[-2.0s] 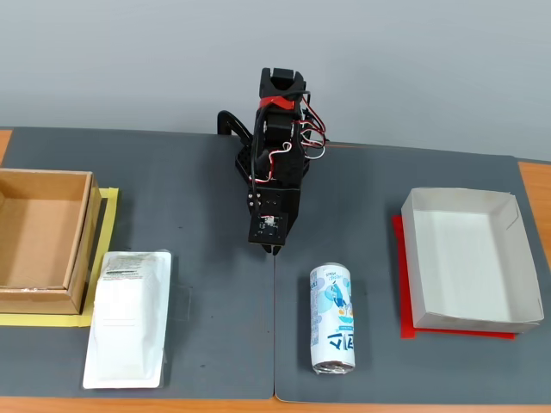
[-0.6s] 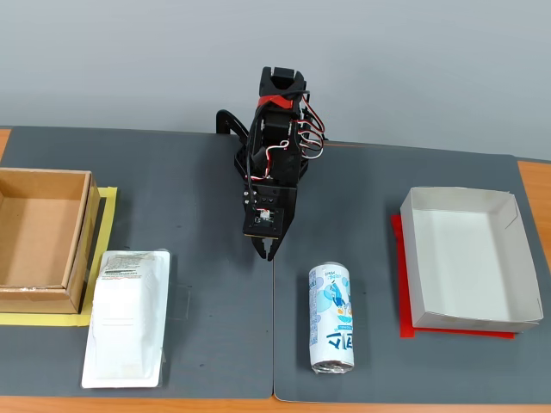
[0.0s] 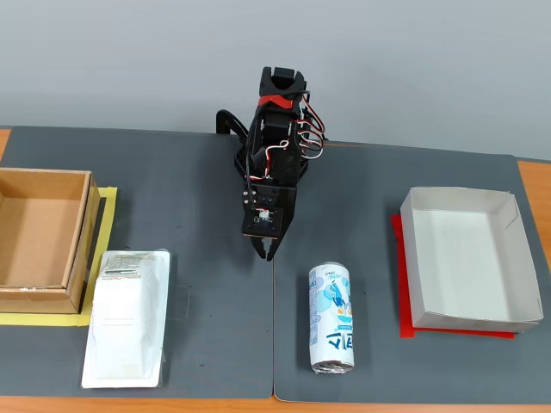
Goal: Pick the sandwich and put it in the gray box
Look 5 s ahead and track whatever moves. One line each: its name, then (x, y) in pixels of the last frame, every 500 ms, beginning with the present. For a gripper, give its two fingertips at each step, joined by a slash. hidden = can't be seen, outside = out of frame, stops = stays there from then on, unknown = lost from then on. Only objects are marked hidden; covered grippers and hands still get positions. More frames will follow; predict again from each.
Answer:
gripper: (262, 260)/(262, 260) (262, 260)/(262, 260) (263, 254)/(263, 254) (258, 250)/(258, 250) (234, 234)/(219, 231) (202, 224)/(152, 209) (175, 242)/(113, 228) (169, 262)/(108, 251) (162, 282)/(100, 273) (168, 291)/(107, 286) (166, 300)/(106, 296)

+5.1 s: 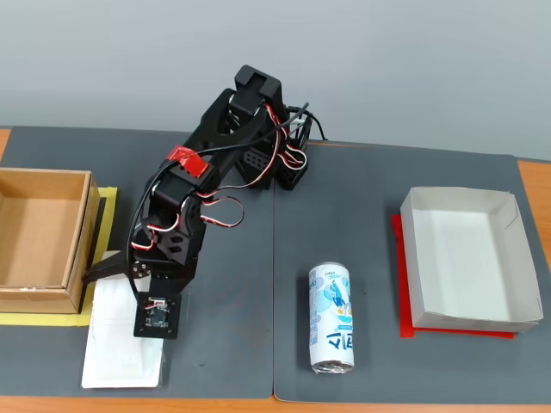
white packaged sandwich: (127, 319) (127, 319) (128, 321) (137, 320) (146, 320) (157, 318) (175, 315) (266, 299) (374, 271) (437, 245) (480, 225)
gripper: (167, 301)/(107, 297) (164, 309)/(105, 307) (160, 312)/(109, 310) (158, 315)/(143, 314) (156, 315)/(146, 314) (167, 299)/(157, 299) (183, 280)/(172, 279) (282, 271)/(274, 272) (384, 238)/(379, 241) (457, 194)/(456, 198) (480, 191)/(481, 196)

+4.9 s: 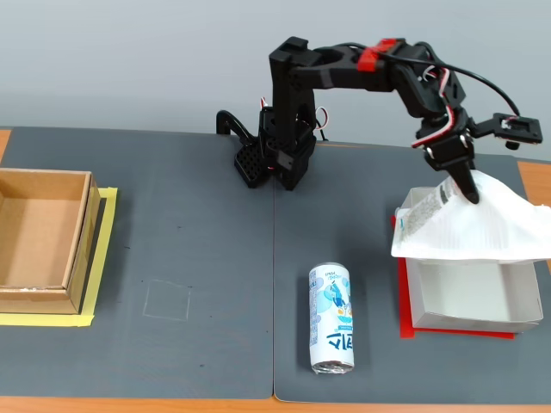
white packaged sandwich: (478, 225) (486, 228) (495, 232) (493, 242) (482, 256) (478, 262) stops
gripper: (477, 190)/(478, 195) (492, 200)/(494, 206) (507, 205)/(507, 211) (507, 205)/(505, 211) (497, 208)/(491, 224) (496, 212)/(487, 229) (454, 223)/(451, 225) (328, 242)/(328, 242) (299, 240)/(299, 240) (280, 252)/(280, 252) (277, 264)/(277, 264)

